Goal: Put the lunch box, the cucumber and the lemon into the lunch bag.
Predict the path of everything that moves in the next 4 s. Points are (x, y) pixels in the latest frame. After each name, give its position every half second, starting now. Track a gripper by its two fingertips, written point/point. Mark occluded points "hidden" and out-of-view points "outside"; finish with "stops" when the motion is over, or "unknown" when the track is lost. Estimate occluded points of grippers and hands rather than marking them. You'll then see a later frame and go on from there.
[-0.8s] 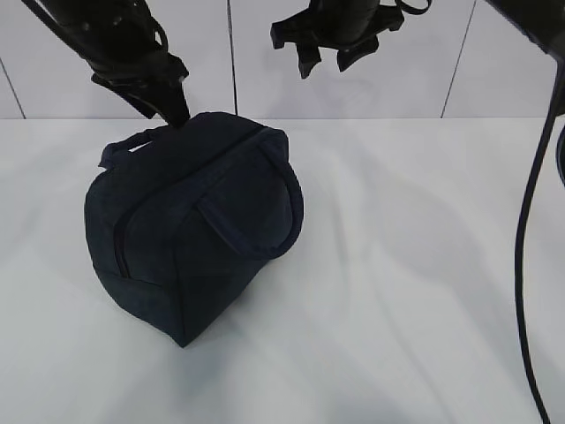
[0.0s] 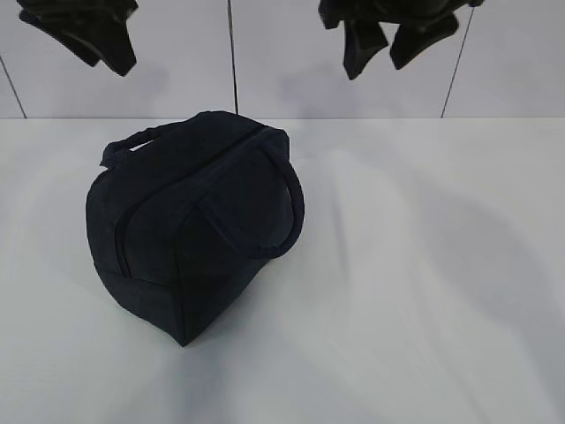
robot's left gripper: (104, 57)/(129, 65) outside/(5, 35) outside stops
robot's right gripper: (362, 69)/(401, 60) (527, 78)/outside outside stops

